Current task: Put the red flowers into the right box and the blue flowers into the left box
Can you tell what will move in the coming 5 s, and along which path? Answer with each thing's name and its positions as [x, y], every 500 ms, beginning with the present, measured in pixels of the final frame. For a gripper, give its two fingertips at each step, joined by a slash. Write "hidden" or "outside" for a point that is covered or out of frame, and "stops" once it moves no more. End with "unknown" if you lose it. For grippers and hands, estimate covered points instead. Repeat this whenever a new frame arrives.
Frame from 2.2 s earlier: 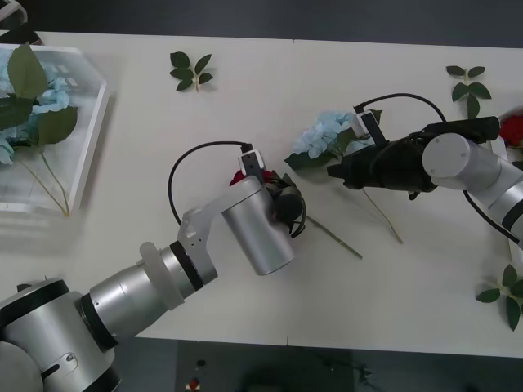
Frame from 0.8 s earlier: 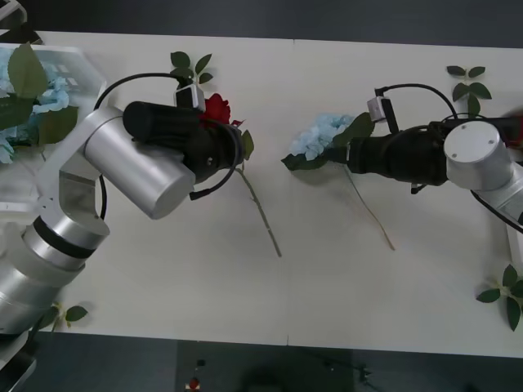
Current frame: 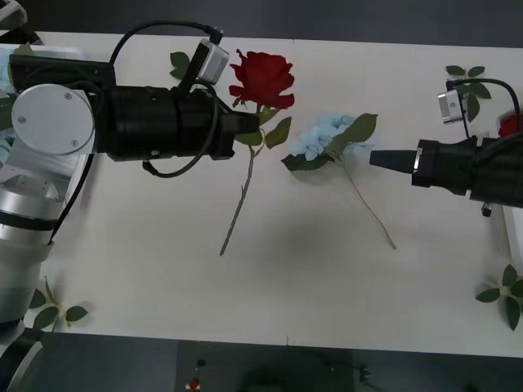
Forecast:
red rose: [258, 131] [280, 110] [306, 116] [332, 122] [353, 126] [416, 106] [454, 95] hidden hidden hidden hidden
left gripper: [258, 120]/[260, 125] [286, 100]/[288, 105] [314, 107]/[316, 112] [343, 114]/[345, 119] [363, 117]/[369, 127] [316, 118]/[334, 131] [249, 120]/[267, 139] [192, 122]/[201, 154] [215, 142]/[223, 179] [256, 158]/[266, 195] [259, 147]/[272, 183]
right gripper: [369, 158]/[378, 157] [355, 198]/[372, 192] [339, 199]/[352, 194] [324, 200]/[333, 196] [312, 201]/[316, 198] [372, 181]/[376, 178] [409, 169]/[412, 166] outside outside [427, 179]/[436, 177] [361, 186]/[372, 184]

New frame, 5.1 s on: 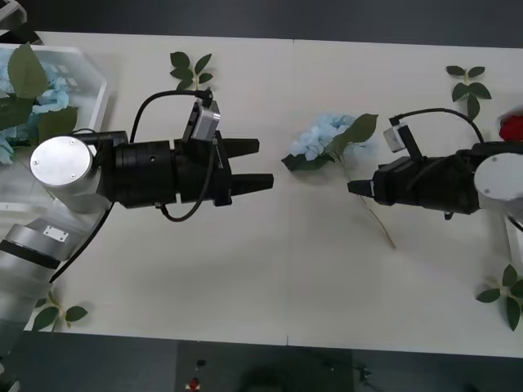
blue hydrangea: [337, 160] [337, 160] [327, 160] [339, 99] [336, 73] [323, 69] [312, 65] [311, 64] [306, 59] [169, 51] hidden
left gripper: [259, 145]/[273, 180] [260, 141]/[275, 176] [260, 137]/[275, 175] [259, 131]/[276, 168] [275, 139]/[295, 172] [304, 157]/[326, 183] [327, 168]/[351, 190] [346, 152]/[352, 158] [345, 149]/[351, 155] [246, 130]/[252, 136] outside
right gripper: [347, 187]/[360, 185] [320, 175]/[337, 169] [324, 167]/[329, 165] [332, 115]/[337, 111] [326, 92]/[331, 88] [311, 88]/[315, 84] [298, 86]/[303, 81] [297, 87]/[302, 82] [296, 85]/[310, 78] [323, 93]/[346, 80] [385, 103]/[411, 100]

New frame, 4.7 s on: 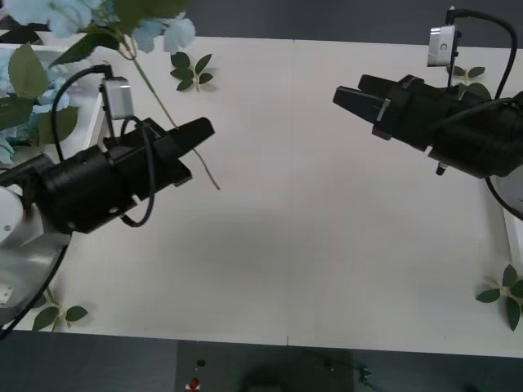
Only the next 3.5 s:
left gripper: [206, 122]/[212, 128] outside outside outside outside [112, 138]/[121, 166] [118, 147]/[118, 186] [125, 159]/[114, 211]
right gripper: [334, 96]/[360, 82] [419, 108]/[445, 112] [475, 126]/[502, 149] [487, 149]/[521, 194] stops

